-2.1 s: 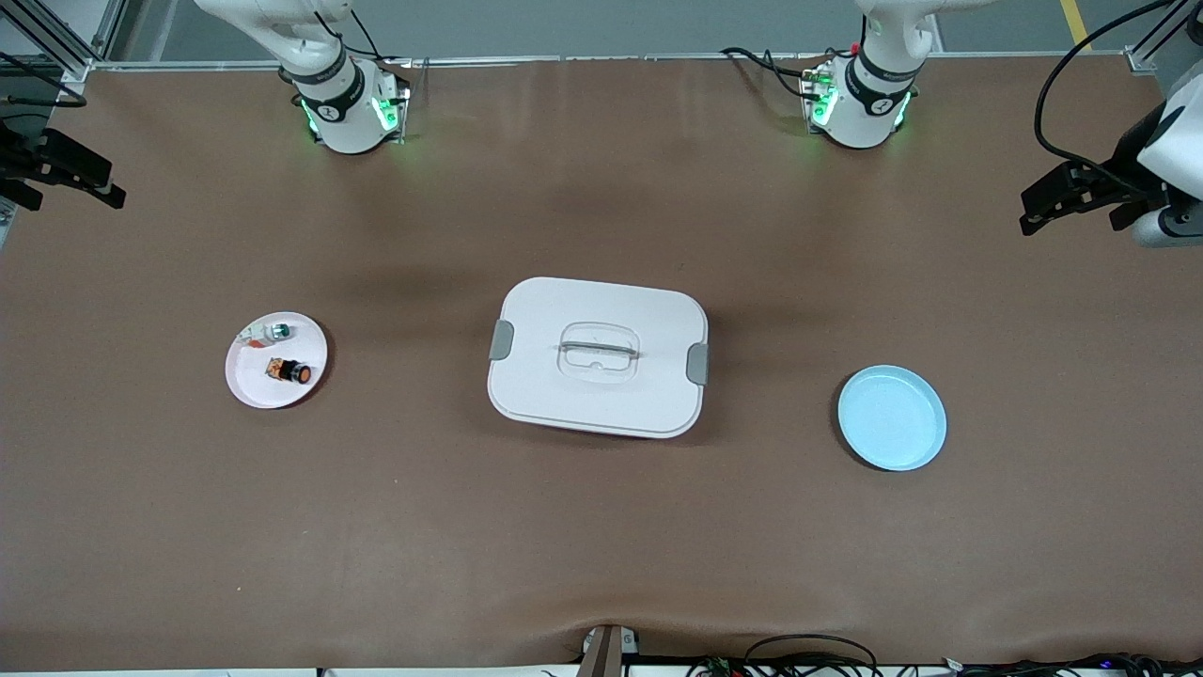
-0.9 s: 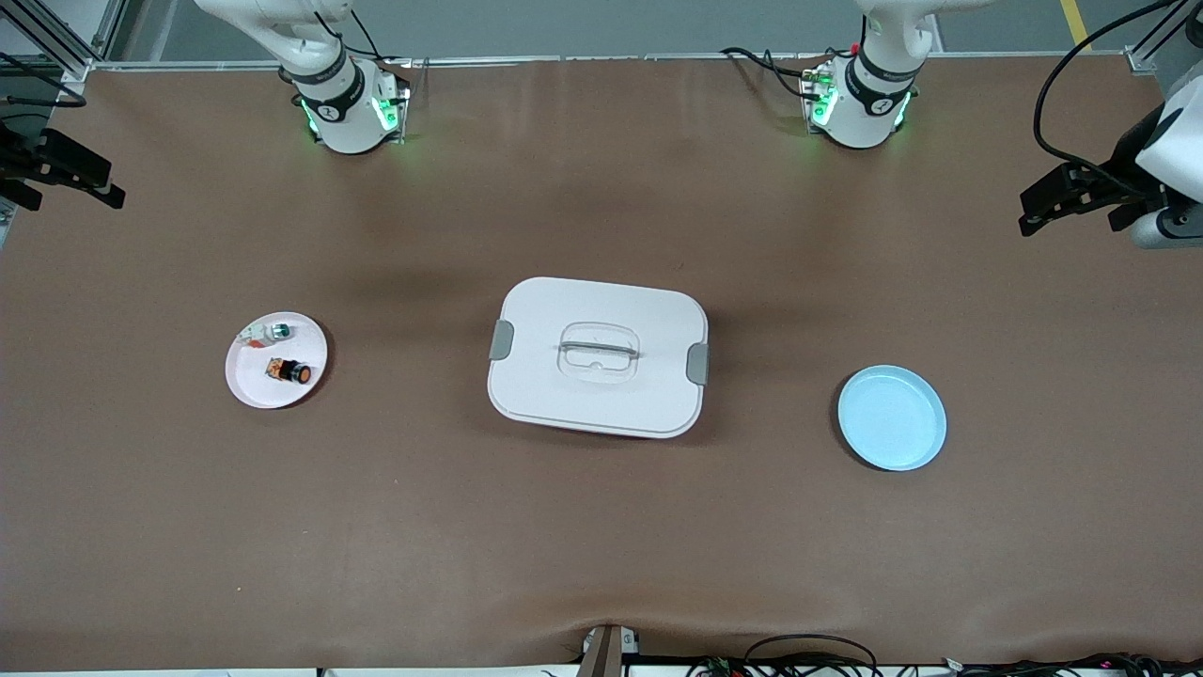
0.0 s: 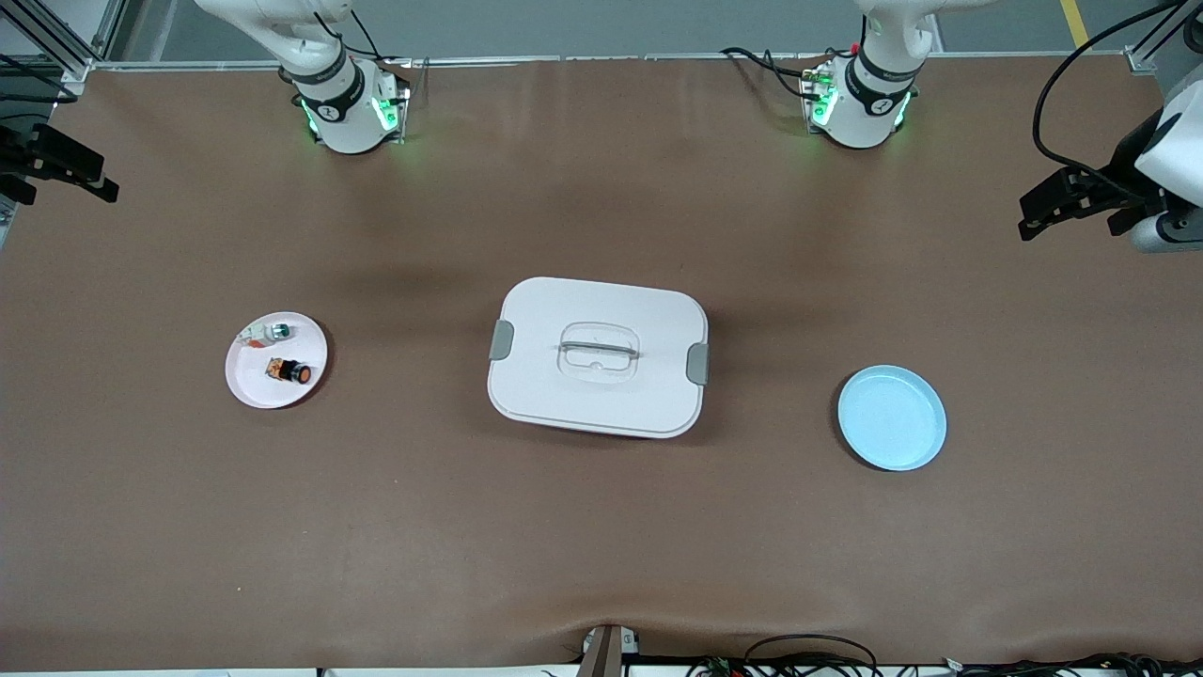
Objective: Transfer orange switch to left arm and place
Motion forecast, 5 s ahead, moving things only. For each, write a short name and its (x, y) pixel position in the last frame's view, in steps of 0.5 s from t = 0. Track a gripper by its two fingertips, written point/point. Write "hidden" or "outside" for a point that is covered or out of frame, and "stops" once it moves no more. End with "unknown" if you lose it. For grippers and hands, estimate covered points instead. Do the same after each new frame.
orange and black switch: (288, 370) (288, 370) (288, 370) (288, 370) (288, 370) (288, 370) (288, 370) (288, 370) (288, 370) (300, 363) (333, 344)
robot's left gripper: (1025, 234)/(1107, 229) (1023, 238)/(1104, 234) (1023, 242)/(1104, 238) (1025, 245)/(1106, 241) (1031, 250)/(1111, 244) (1025, 256)/(1104, 251) stops
robot's right gripper: (37, 198)/(114, 196) (51, 201)/(123, 200) (114, 260)/(172, 263) (116, 291)/(172, 297) (157, 325)/(207, 332) (214, 351)/(262, 361) (243, 364)/(287, 374) (256, 365)/(299, 375) (260, 365)/(302, 375) (272, 362)/(303, 371) (287, 338)/(317, 353)

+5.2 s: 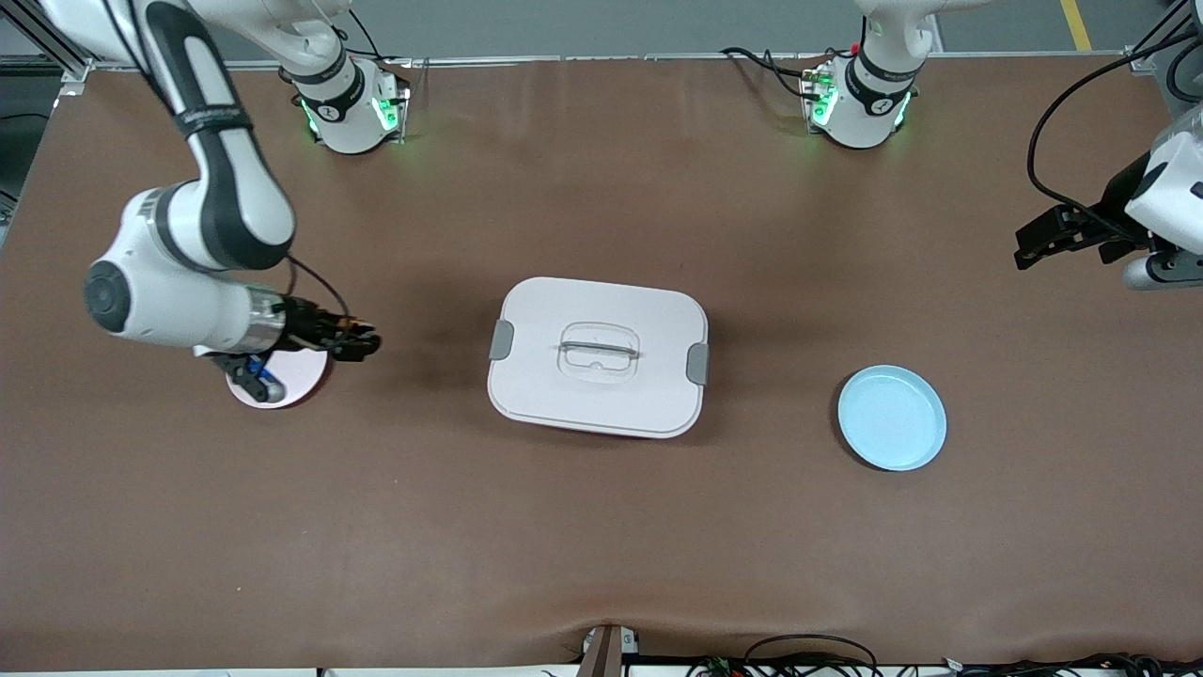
orange and black switch: (350, 335) (461, 311) (558, 305) (630, 317) (639, 320) (639, 322) (637, 322) (639, 325) (649, 342) (713, 374) (822, 387)
robot's left gripper: (1021, 263)/(1099, 257) (1008, 262)/(1084, 258) (905, 246)/(973, 257) (798, 242)/(855, 268) (742, 286)/(778, 313) (686, 315)/(717, 336) (633, 321)/(661, 335) (629, 321)/(645, 329) (632, 324)/(649, 332) (700, 358)/(718, 366) (823, 372)/(841, 385)
robot's right gripper: (341, 325)/(368, 346) (464, 301)/(485, 334) (565, 296)/(580, 337) (635, 311)/(645, 356) (642, 312)/(652, 357) (640, 311)/(647, 357) (641, 306)/(646, 354) (642, 307)/(647, 355) (641, 302)/(646, 357) (584, 294)/(605, 355) (415, 293)/(463, 330)

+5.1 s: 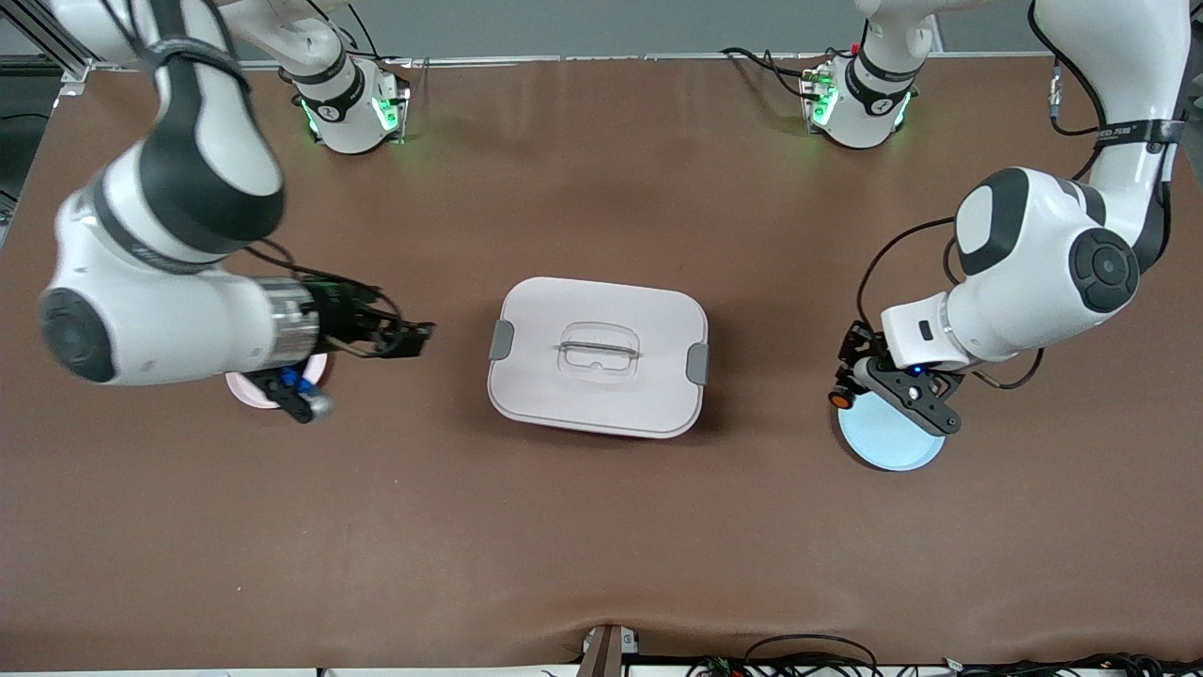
orange and black switch: (844, 389) (882, 399) (889, 408) (891, 418) stops
robot's left gripper: (840, 374)/(858, 388) (889, 384)/(901, 402) (899, 398)/(904, 417) (899, 409)/(901, 427) (896, 415)/(898, 432) (903, 408)/(912, 449) (929, 413)/(953, 466) (946, 387)/(993, 436) (983, 362)/(1052, 394) (1010, 321)/(1091, 334) (1040, 298)/(1128, 305)
robot's right gripper: (379, 294)/(429, 328) (209, 295)/(271, 307) (136, 285)/(206, 289) (109, 282)/(178, 284) (94, 280)/(164, 283) (67, 269)/(139, 273) (69, 249)/(144, 260) (79, 241)/(155, 250) (70, 235)/(147, 243) (70, 214)/(146, 222) (68, 214)/(144, 221)

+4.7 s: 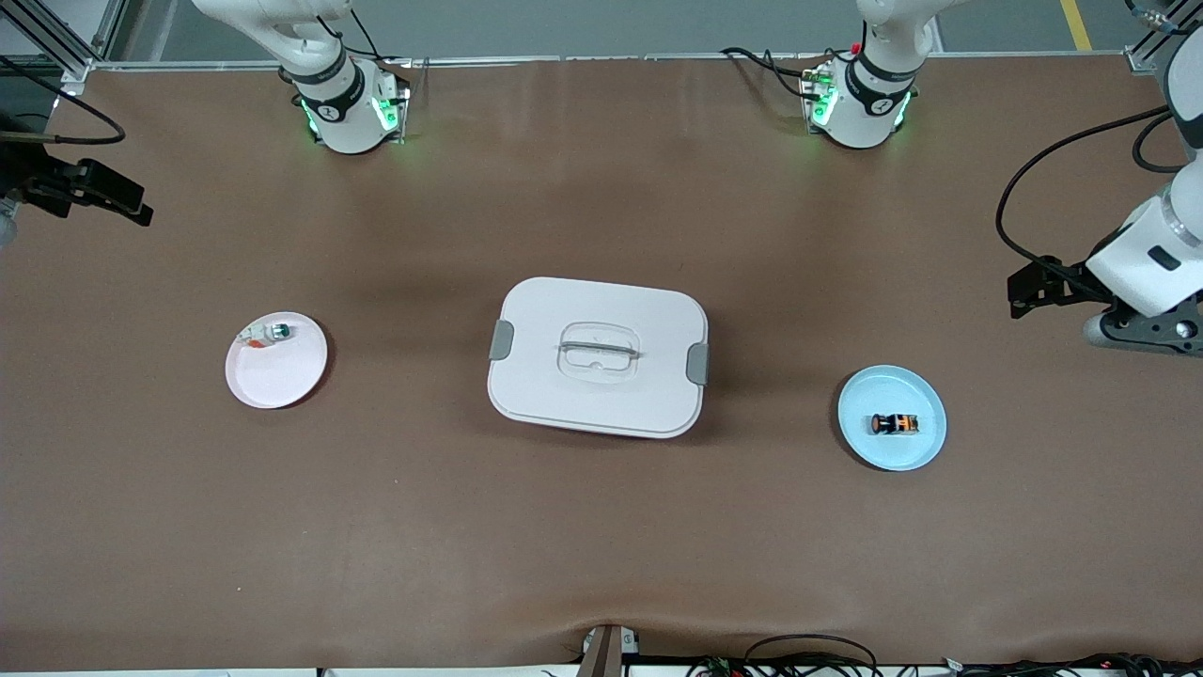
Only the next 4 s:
robot's left gripper: (1017, 312)/(1100, 321) (1049, 280)/(1136, 284) (1024, 241)/(1107, 241) (1006, 234)/(1087, 231) (1012, 225)/(1093, 221) (1014, 218)/(1095, 214) (1020, 218)/(1102, 213) stops

